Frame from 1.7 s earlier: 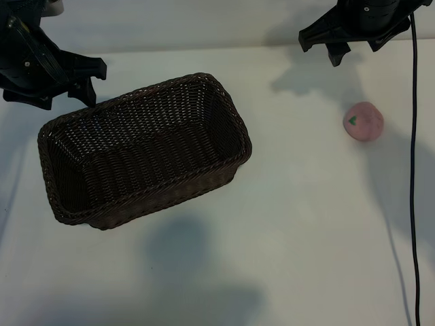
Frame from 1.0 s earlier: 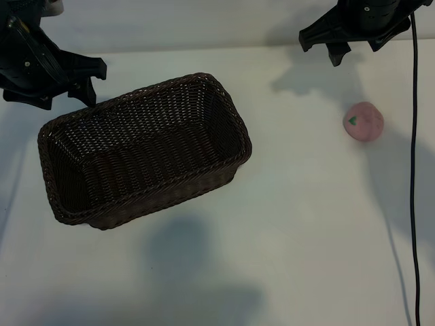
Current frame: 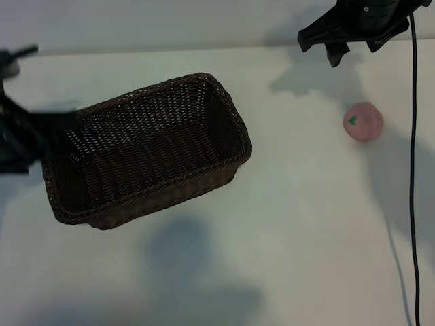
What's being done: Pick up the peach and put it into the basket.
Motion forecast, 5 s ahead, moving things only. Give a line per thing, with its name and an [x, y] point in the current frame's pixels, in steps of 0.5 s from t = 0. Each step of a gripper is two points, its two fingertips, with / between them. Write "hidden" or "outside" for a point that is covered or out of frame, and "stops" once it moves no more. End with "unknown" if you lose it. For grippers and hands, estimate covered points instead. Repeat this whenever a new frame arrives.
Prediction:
dark brown wicker basket: [145, 150] [148, 154] [151, 157] [153, 160] [154, 163] [155, 165] [174, 134] [189, 115] [195, 119] [202, 122] [206, 125]
robot's left gripper: [31, 168]/[69, 156] [54, 192]/[87, 179] [70, 198]/[92, 189] [69, 187]/[89, 178] [68, 169]/[88, 158] [74, 133]/[94, 123] [93, 102]/[112, 91] [113, 94]/[128, 80] [123, 113]/[137, 100] [129, 129]/[142, 115] [132, 135]/[147, 122]
robot's right gripper: [333, 62]/[367, 50] [330, 64]/[363, 52] [328, 65]/[361, 53] [328, 65]/[361, 52] [328, 65]/[361, 52] [328, 65]/[361, 52] [325, 66]/[358, 54] stops

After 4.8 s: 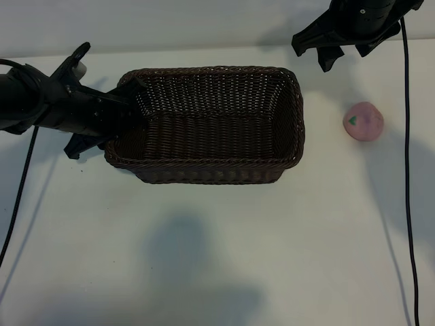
pink peach: [364, 122] [364, 122] [364, 122] [364, 122] [364, 122] [364, 122] [364, 122] [365, 122] [366, 123] [329, 113] [293, 104]
robot's left gripper: [132, 134]/[145, 121] [124, 122]/[151, 100] [104, 96]/[136, 84] [42, 82]/[81, 82] [43, 83]/[81, 86] stops
robot's right gripper: [325, 66]/[357, 54] [325, 66]/[357, 54] [325, 66]/[357, 54] [325, 66]/[357, 54] [325, 66]/[357, 54] [325, 66]/[357, 55] [346, 101]/[378, 93] [347, 111]/[376, 105] [358, 121]/[362, 121] [377, 91]/[381, 90] [356, 66]/[360, 65]

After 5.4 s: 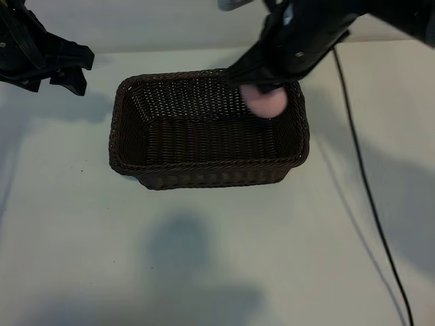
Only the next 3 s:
pink peach: [264, 96] [256, 112] [249, 128] [242, 144] stops
robot's right gripper: [261, 85]/[265, 84] [238, 117]/[241, 115] [230, 136]/[258, 121] [235, 93]/[267, 78] [294, 74]/[327, 61] [335, 68]/[369, 58] [333, 71]/[366, 61]

